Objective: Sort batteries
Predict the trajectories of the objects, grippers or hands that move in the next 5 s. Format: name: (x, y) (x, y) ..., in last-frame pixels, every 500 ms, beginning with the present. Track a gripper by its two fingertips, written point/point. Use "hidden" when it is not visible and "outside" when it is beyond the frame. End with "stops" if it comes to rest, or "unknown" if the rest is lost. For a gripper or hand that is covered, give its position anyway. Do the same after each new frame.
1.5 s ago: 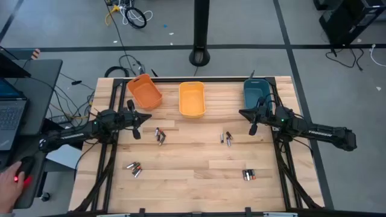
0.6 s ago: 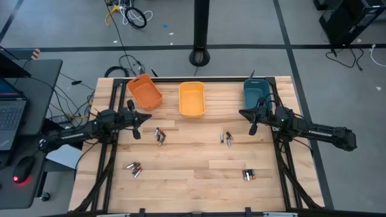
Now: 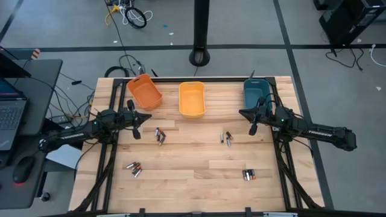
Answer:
robot's right gripper: (239, 112)/(239, 110) (239, 112)/(239, 110) (239, 112)/(239, 110) (239, 111)/(239, 110) (240, 108)/(240, 107) (241, 106)/(242, 105) (238, 114)/(239, 113) (244, 123)/(245, 122) (250, 125)/(251, 124) (255, 124)/(258, 122) (256, 122)/(261, 119)

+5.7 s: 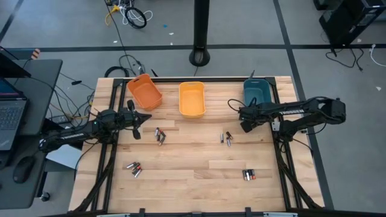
robot's left gripper: (152, 116)/(152, 117) (152, 116)/(152, 117) (152, 116)/(152, 117) (152, 115)/(152, 116) (152, 116)/(152, 116) (152, 116)/(152, 116) (152, 119)/(152, 119) (152, 119)/(152, 119) (152, 119)/(153, 120) (154, 124)/(154, 125) (154, 131)/(154, 131)
robot's right gripper: (253, 123)/(258, 120) (252, 126)/(255, 124) (248, 130)/(250, 129) (233, 121)/(234, 120) (250, 100)/(252, 99) (251, 105)/(253, 104) (253, 107)/(256, 106) (252, 104)/(257, 102) (246, 94)/(248, 92) (215, 109)/(215, 109) (210, 123)/(210, 123)

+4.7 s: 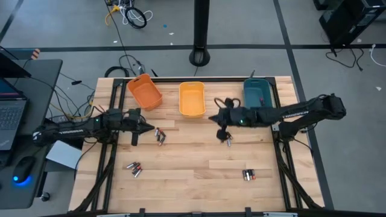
orange bin: (145, 92) (145, 92) (145, 92) (146, 92) (147, 92) (156, 97) (155, 98) (153, 98) stops
robot's left gripper: (155, 129)/(155, 129) (154, 128)/(154, 128) (156, 124)/(158, 127) (157, 103)/(157, 104) (155, 106)/(155, 106) (150, 103)/(150, 104) (166, 95)/(166, 95) (169, 96)/(169, 96) (166, 93)/(166, 93) (166, 99)/(166, 100) (153, 130)/(153, 130)

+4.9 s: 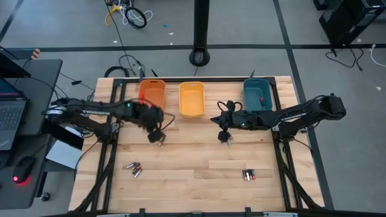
black and copper battery: (162, 134) (162, 134) hidden hidden (170, 129) (175, 125) (181, 121) (185, 119) stops
robot's left gripper: (156, 126)/(156, 126) (156, 134)/(156, 134) (154, 131)/(158, 134) (153, 130)/(157, 134) (155, 133)/(156, 134) (156, 131)/(157, 133) (149, 106)/(150, 107) (150, 98)/(152, 100) (151, 102)/(152, 103) (150, 99)/(153, 103) (148, 86)/(152, 91)

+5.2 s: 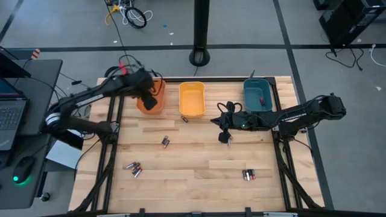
robot's left gripper: (148, 92)/(151, 95) (155, 126)/(157, 128) (163, 136)/(165, 138) (162, 135)/(167, 140) (161, 135)/(166, 141) (160, 137)/(161, 139) (167, 135)/(167, 136) (177, 113)/(177, 115) (184, 99)/(184, 101) (190, 101)/(190, 103) (190, 103)/(190, 105)

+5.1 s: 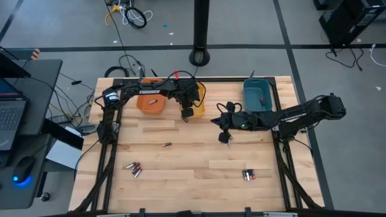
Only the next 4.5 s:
robot's left gripper: (191, 103)/(191, 105) (191, 107)/(192, 108) (191, 108)/(191, 109) (191, 109)/(191, 110) (191, 107)/(191, 110) (189, 103)/(190, 106) (192, 92)/(192, 93) (189, 97)/(189, 97) (176, 120)/(176, 120) (170, 134)/(170, 134)
robot's right gripper: (211, 121)/(211, 121) (211, 121)/(211, 121) (212, 121)/(212, 121) (212, 121)/(212, 121) (212, 121)/(212, 121) (212, 121)/(212, 121) (212, 121)/(212, 121) (202, 123)/(202, 123) (198, 127)/(198, 126) (197, 128)/(197, 127)

